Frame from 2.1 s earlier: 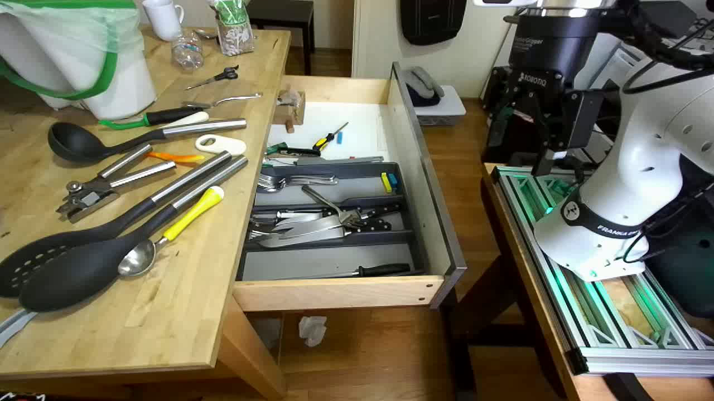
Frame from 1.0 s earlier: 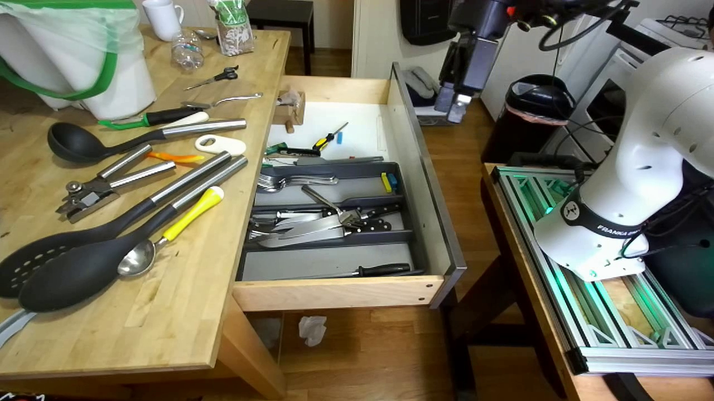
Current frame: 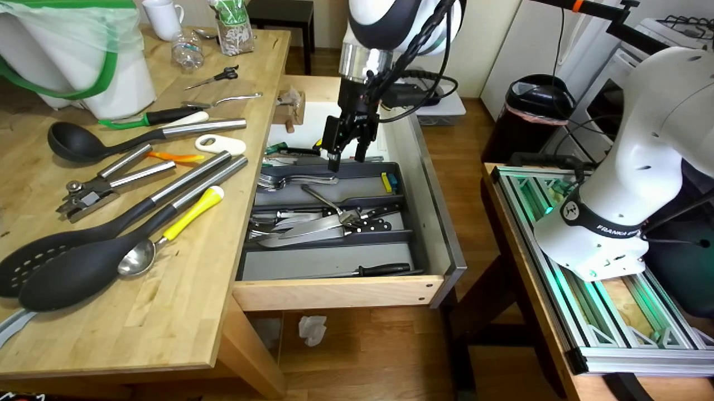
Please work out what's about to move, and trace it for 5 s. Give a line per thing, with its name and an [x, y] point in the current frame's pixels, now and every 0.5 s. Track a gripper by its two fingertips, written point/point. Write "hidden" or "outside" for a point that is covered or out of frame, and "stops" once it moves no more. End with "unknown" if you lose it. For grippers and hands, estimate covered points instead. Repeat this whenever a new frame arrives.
silver fork: [331, 206] [331, 206] [331, 206] [331, 206] [331, 206] [331, 206] [331, 207] [332, 206] [338, 199] [345, 190] [339, 190]
gripper: [359, 161]/[335, 171] [357, 166]/[333, 177] [353, 164]/[329, 174] [342, 170]/[318, 180] [335, 187]/[315, 197] [334, 197]/[319, 205] [332, 200]/[318, 207] [328, 203]/[324, 205] [338, 197]/[335, 200] [340, 184]/[337, 187] [332, 187]/[331, 191]

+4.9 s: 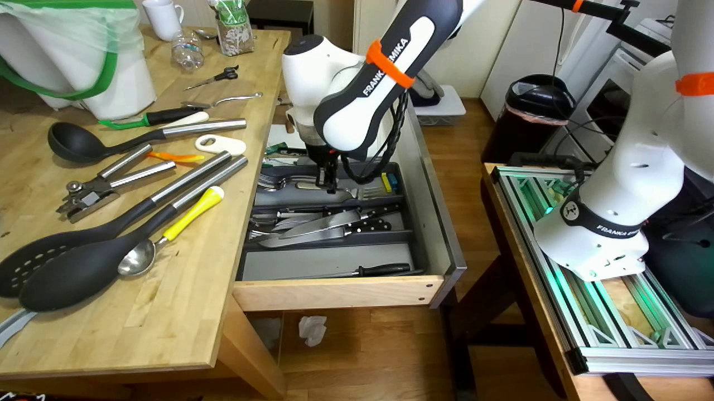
silver fork: [339, 190] [339, 190] [337, 184] [327, 183] [315, 182] [303, 187] [297, 193] stops
gripper: [333, 187]/[332, 191] [332, 188]/[331, 192] [330, 182]/[330, 186] [321, 179]/[322, 183] [310, 183]/[311, 187] [302, 184]/[303, 188] [295, 191]/[295, 196] [292, 191]/[293, 198] [292, 182]/[293, 204] [310, 183]/[306, 211] [313, 165]/[308, 192]

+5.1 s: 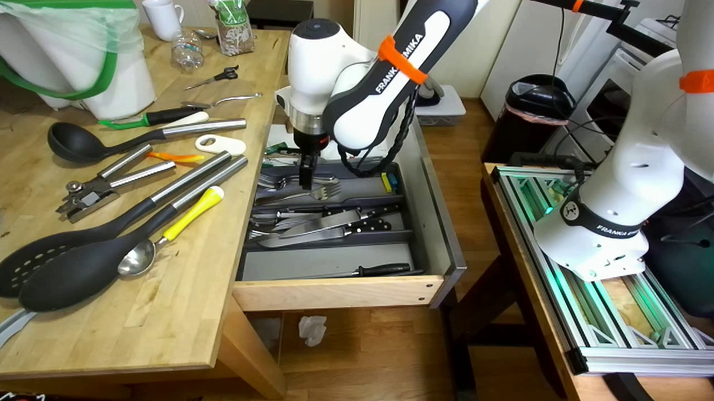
gripper: [312, 161]/[307, 187] [303, 163]/[302, 176] [298, 170]/[298, 177] [296, 173]/[296, 176] [294, 172]/[294, 177] [294, 171]/[294, 179] [295, 174]/[294, 189] [296, 177]/[296, 185] stops

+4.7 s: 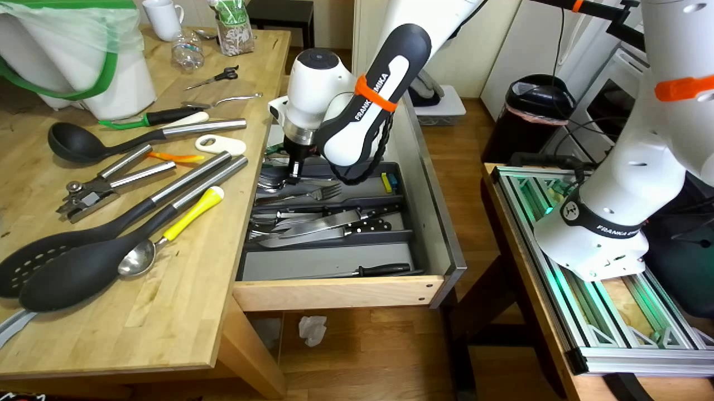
silver spoon: [291, 180] [291, 180] [291, 180] [291, 180] [293, 187] [295, 194] [295, 199] [293, 204] stops
gripper: [292, 173]/[291, 183] [293, 176]/[292, 181] [292, 178]/[292, 180] [294, 178]/[293, 179] [299, 182]/[299, 184] [296, 193]/[296, 194] [299, 198]/[299, 200] [296, 202]/[296, 204] [292, 204]/[292, 213] [290, 193]/[291, 219] [298, 185]/[297, 216]

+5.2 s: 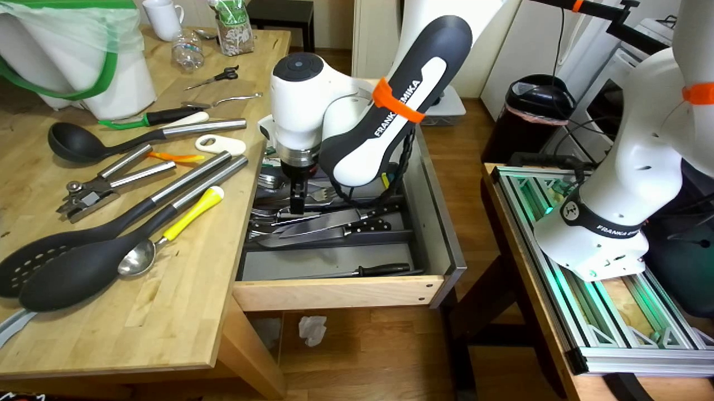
gripper: [301, 181]/[299, 212] [306, 170]/[303, 199] [309, 160]/[307, 188] [309, 161]/[298, 185] [318, 163]/[295, 179] [323, 164]/[292, 170] [325, 161]/[291, 159] [337, 160]/[303, 158] [336, 159]/[302, 154] [327, 154]/[295, 141] [315, 161]/[288, 143]

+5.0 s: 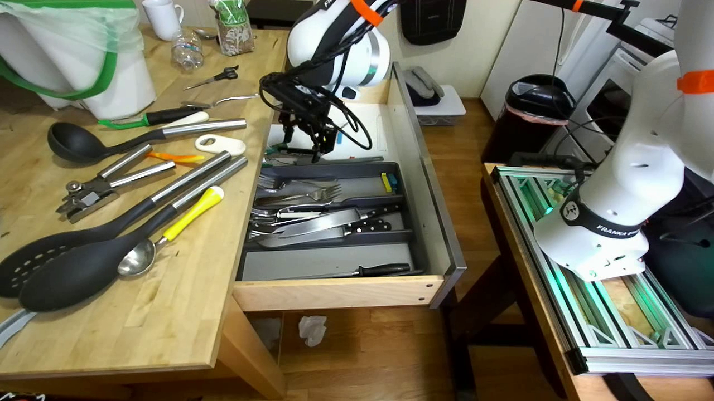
gripper: [315, 161]/[288, 143] [310, 175]/[287, 156] [309, 177]/[287, 158] [303, 182]/[287, 162] [306, 183]/[296, 163] [308, 187]/[301, 166] [302, 183]/[295, 162] [302, 184]/[295, 163] [301, 190]/[293, 168] [304, 200]/[297, 179] [298, 200]/[293, 177]

